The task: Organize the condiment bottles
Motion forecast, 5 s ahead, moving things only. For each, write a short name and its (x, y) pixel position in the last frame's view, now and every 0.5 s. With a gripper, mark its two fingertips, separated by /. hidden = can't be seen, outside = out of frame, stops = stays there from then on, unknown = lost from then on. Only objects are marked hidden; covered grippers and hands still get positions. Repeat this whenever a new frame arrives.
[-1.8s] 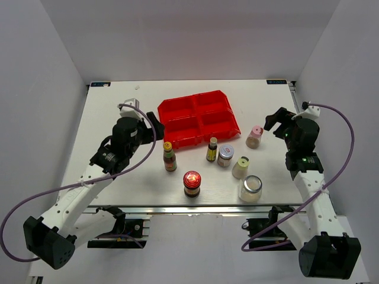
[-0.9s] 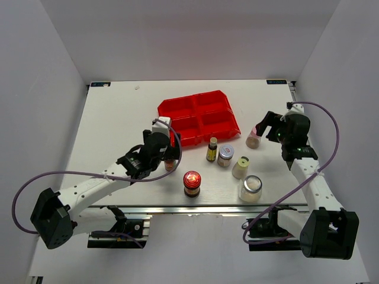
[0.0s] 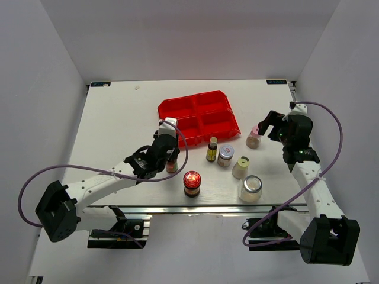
yellow-capped sauce bottle: (171, 159) hidden hidden hidden hidden hidden (185, 99) stops
robot's left gripper: (167, 143)/(175, 144) (167, 112)/(176, 113) (172, 80)/(180, 80) (181, 81)/(188, 81) (179, 85)/(191, 85) (174, 85)/(192, 84) (164, 83)/(184, 83) (197, 121)/(212, 135) (207, 127)/(219, 142) (209, 132)/(220, 145) (212, 135)/(217, 140)

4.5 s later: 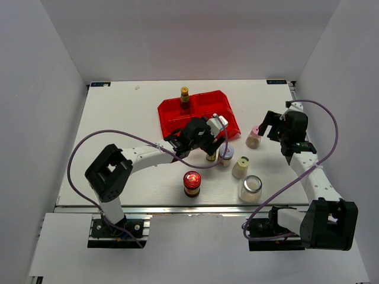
small yellow-label bottle: (212, 150) (208, 144) (198, 130) (182, 106) (173, 98) (173, 104) stops
robot's left gripper: (209, 132)/(220, 145) (212, 135)/(217, 140) (201, 118)/(207, 122) (171, 94)/(178, 95) (166, 86)/(173, 87) (168, 92)/(174, 92) (169, 95)/(175, 96) (169, 96)/(175, 97) (168, 97)/(178, 98) (165, 94)/(179, 97) (157, 98)/(176, 100)
robot's right gripper: (260, 127)/(278, 131) (260, 127)/(278, 131) (260, 127)/(278, 131) (260, 129)/(278, 133) (261, 129)/(280, 134) (262, 130)/(280, 135) (262, 129)/(280, 134) (263, 129)/(281, 135) (263, 130)/(281, 135) (260, 127)/(278, 131) (231, 131)/(248, 125)

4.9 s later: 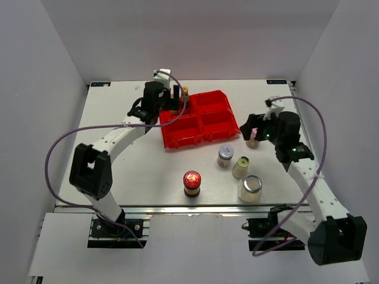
red-lidded jar: (192, 184) (192, 184) (192, 184) (192, 184) (192, 184) (195, 179) (200, 144) (210, 104) (209, 96) (205, 99) (204, 100)
robot's left gripper: (159, 96)/(177, 99) (145, 115)/(164, 113) (140, 121)/(160, 119) (140, 121)/(159, 119) (140, 122)/(159, 120) (140, 122)/(159, 120) (137, 123)/(157, 121) stops
robot's right gripper: (240, 128)/(257, 125) (200, 160)/(213, 147) (191, 175)/(203, 159) (187, 184)/(196, 166) (186, 190)/(194, 173) (189, 185)/(197, 170) (195, 140)/(208, 130) (206, 92)/(221, 86) (202, 92)/(216, 86) (197, 97)/(209, 91) (196, 101)/(208, 95)

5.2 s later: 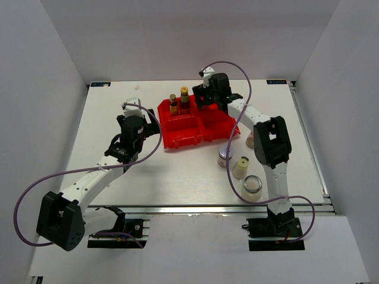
white-lidded jar: (225, 156) (225, 156) (225, 156) (225, 156) (226, 156) (223, 106) (221, 96) (219, 98) (218, 100) stops
robot's right gripper: (195, 101)/(209, 94) (203, 85)/(220, 79) (216, 134)/(234, 129) (217, 152)/(234, 147) (219, 153)/(232, 150) (216, 106)/(231, 104) (214, 91)/(227, 89) (212, 94)/(225, 92) (212, 102)/(224, 101) (210, 99)/(226, 97) (228, 99)/(246, 99)

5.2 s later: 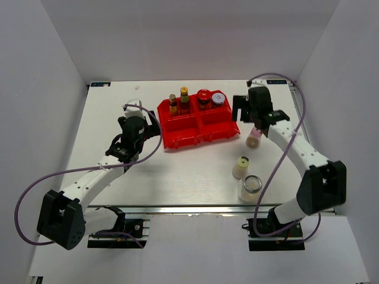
pale-yellow-lidded shaker: (240, 167) (240, 167) (240, 167) (238, 167) (227, 141) (214, 114) (211, 118) (210, 122) stops
robot's right gripper: (233, 114)/(252, 114) (228, 154)/(247, 151) (234, 164)/(246, 162) (233, 161)/(244, 159) (225, 141)/(236, 139) (206, 107)/(216, 105) (206, 114)/(216, 112) (204, 120)/(214, 119) (204, 118)/(221, 115) (240, 121)/(259, 122) (251, 127)/(269, 131)

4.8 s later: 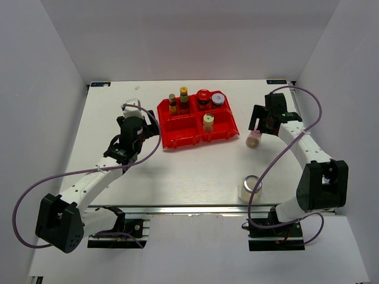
pink-lidded shaker: (255, 137) (255, 137) (256, 136) (233, 116) (221, 120) stops
robot's left gripper: (137, 124)/(156, 121) (136, 124)/(156, 121) (137, 124)/(156, 121) (137, 124)/(156, 121) (136, 124)/(155, 121) (136, 124)/(155, 121) (136, 124)/(156, 121) (140, 126)/(159, 123) (155, 128)/(173, 128) stops
robot's right gripper: (252, 128)/(271, 132) (250, 132)/(265, 135) (252, 131)/(263, 133) (228, 108)/(239, 108) (219, 118)/(229, 116) (217, 123)/(227, 122) (215, 121)/(233, 119) (236, 148)/(256, 148) (245, 180)/(265, 180) (242, 186)/(262, 185) (245, 187)/(262, 185)

